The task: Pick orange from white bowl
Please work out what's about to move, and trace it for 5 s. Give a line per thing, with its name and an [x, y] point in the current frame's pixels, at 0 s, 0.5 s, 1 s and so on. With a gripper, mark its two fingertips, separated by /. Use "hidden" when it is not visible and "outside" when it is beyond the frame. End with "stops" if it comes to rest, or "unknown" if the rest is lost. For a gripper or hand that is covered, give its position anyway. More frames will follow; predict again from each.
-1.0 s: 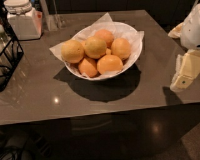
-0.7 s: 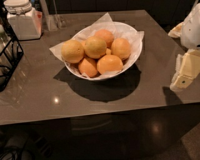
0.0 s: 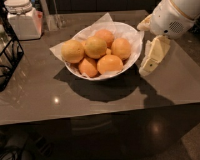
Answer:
robot gripper: [142, 73]/[138, 28] [137, 72]/[132, 28] [124, 70]/[121, 30] [117, 66]/[114, 30] [109, 63]/[107, 29] [104, 63]/[101, 30] [97, 65]/[93, 32] [92, 65]/[88, 34] [88, 60]/[88, 35] [88, 58]/[87, 36] [87, 58]/[87, 37]

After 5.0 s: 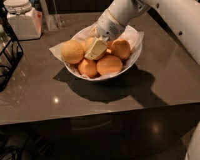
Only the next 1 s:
yellowish orange: [95, 48] [96, 46] [97, 38]
robot gripper: [87, 58]/[87, 37] [88, 55]/[86, 35] [90, 49]/[84, 30]

